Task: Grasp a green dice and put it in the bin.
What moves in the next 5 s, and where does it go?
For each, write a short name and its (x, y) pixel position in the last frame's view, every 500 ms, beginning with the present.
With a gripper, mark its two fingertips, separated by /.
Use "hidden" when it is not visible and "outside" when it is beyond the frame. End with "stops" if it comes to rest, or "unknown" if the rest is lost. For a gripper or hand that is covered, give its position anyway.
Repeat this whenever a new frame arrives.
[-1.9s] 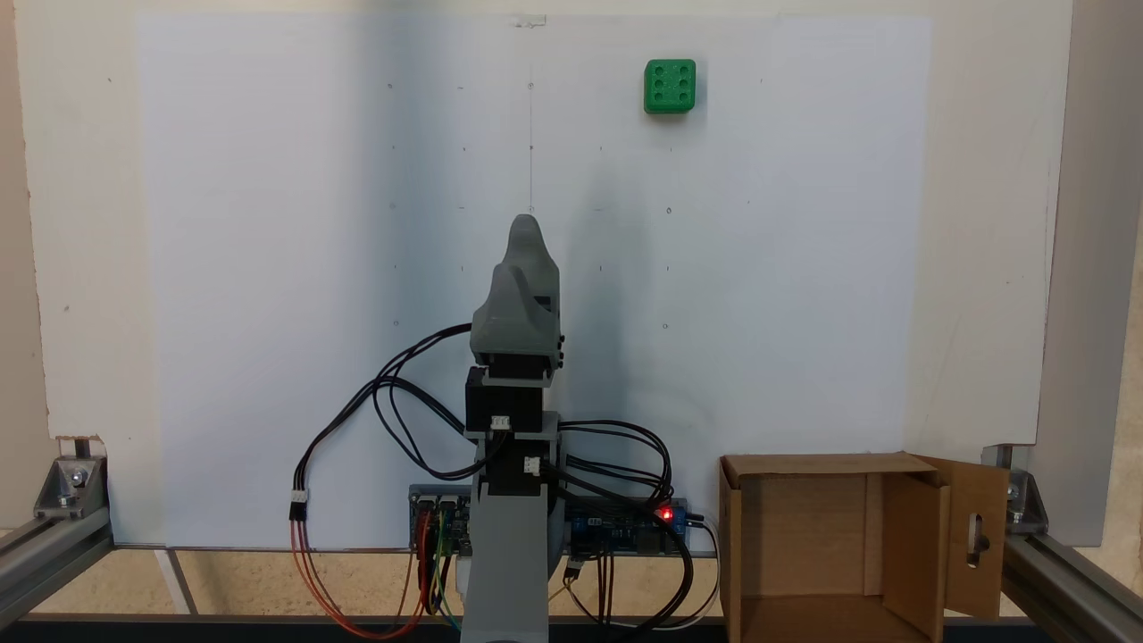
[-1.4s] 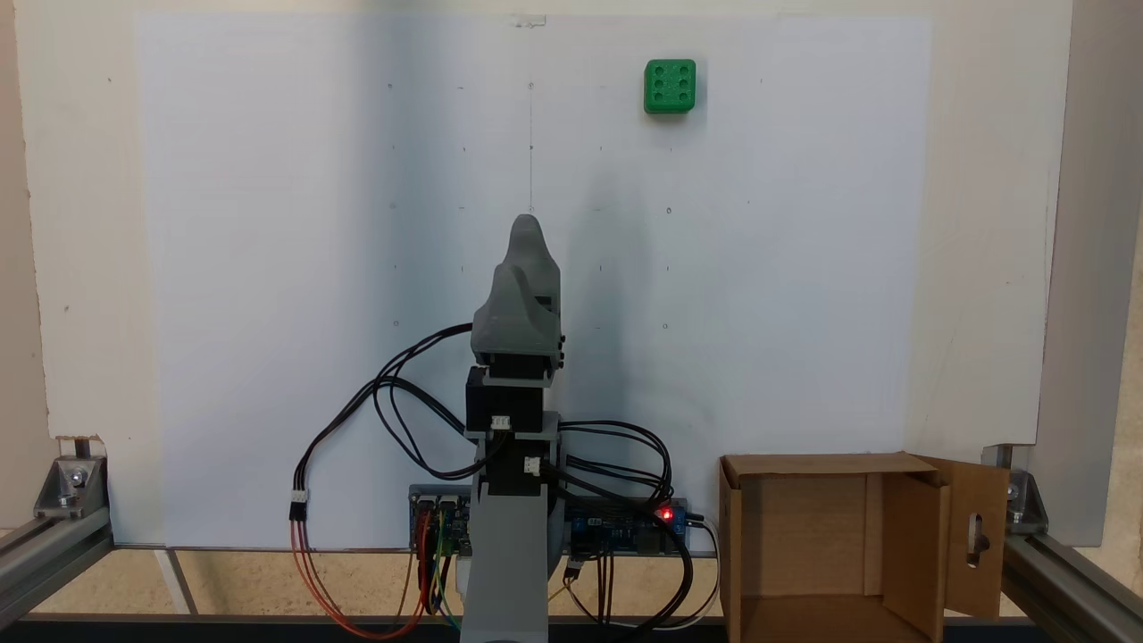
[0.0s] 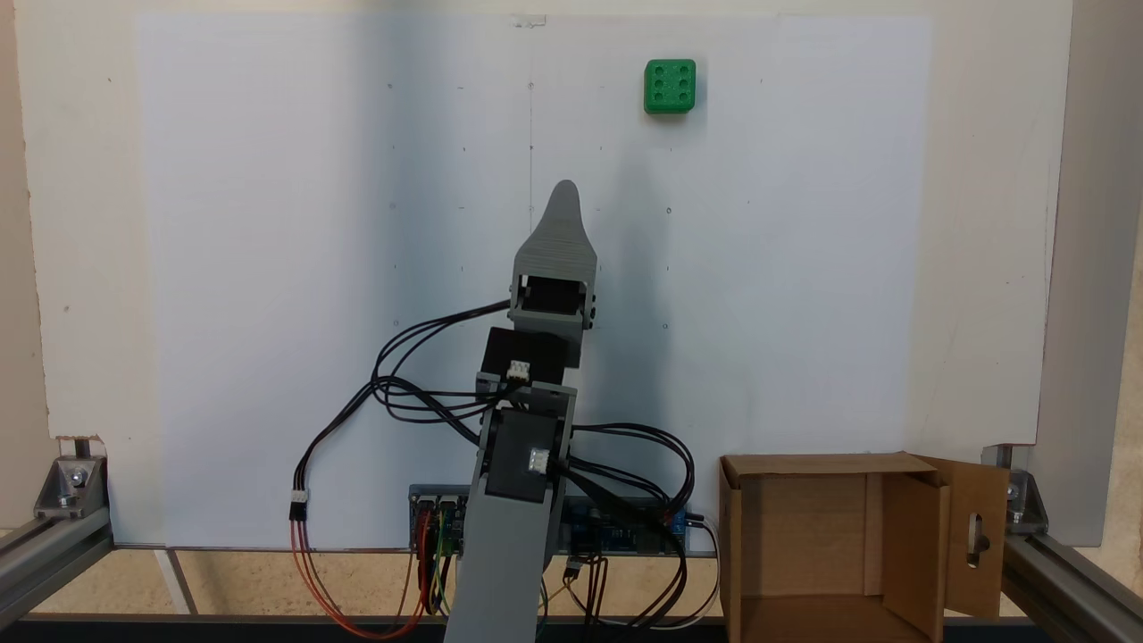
gripper: (557, 159)/(561, 197) (609, 162)/(593, 229) (684, 78)/(653, 161) (713, 9)/(700, 108) outside/(702, 57) outside/(699, 59) outside/(698, 55) outside/(700, 51) outside/(700, 45) outside/(696, 42) outside/(701, 31)

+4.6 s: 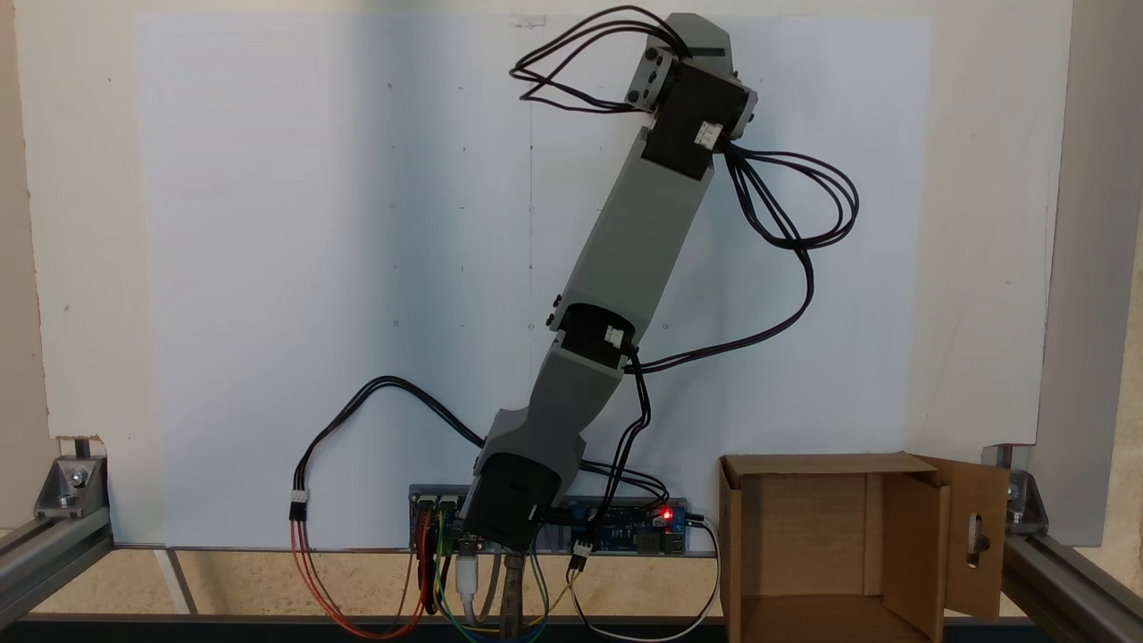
green dice: hidden hidden hidden hidden hidden (675, 96) hidden hidden (838, 450) (850, 564) (853, 534)
gripper: outside/(696, 42) outside/(700, 33) outside/(694, 39) outside/(693, 40) outside/(691, 45) outside/(693, 43) (710, 19)/(705, 58) (764, 98)/(749, 141) (1014, 517)/(962, 520) (910, 568)/(870, 568) (982, 571)/(900, 571)

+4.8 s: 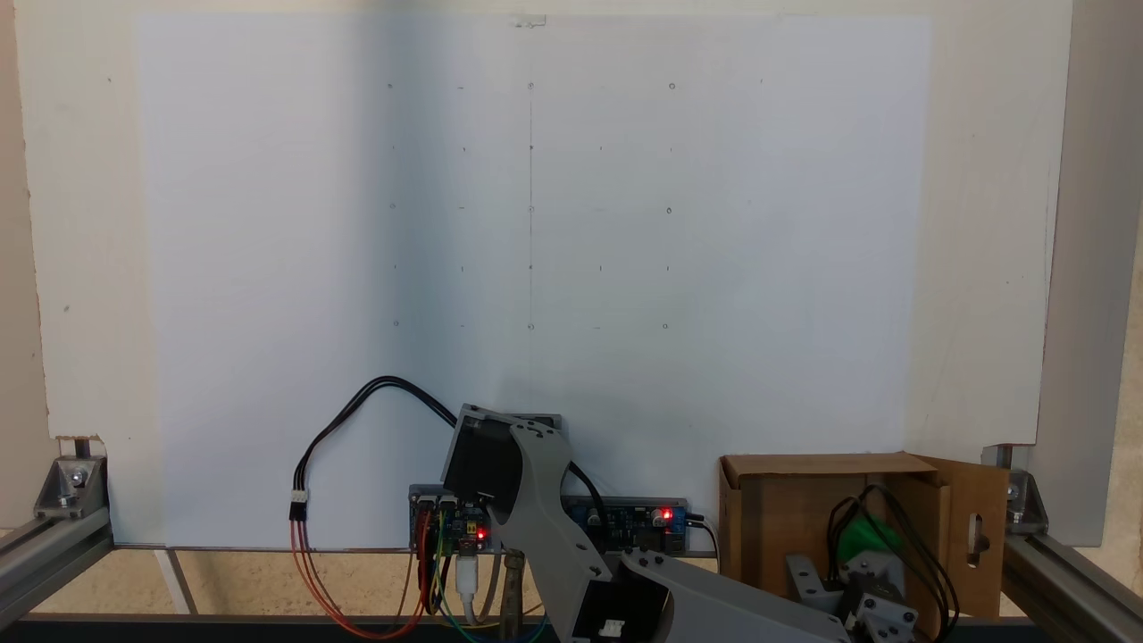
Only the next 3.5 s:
green dice: (870, 545) (829, 518) (813, 507) stops
gripper: (959, 577)/(885, 577) (1036, 379)/(931, 396) (586, 53)/(576, 119) (526, 144)/(531, 158) (522, 199)/(529, 175) (521, 290)/(528, 242) (516, 349)/(524, 286) (516, 349)/(524, 286)

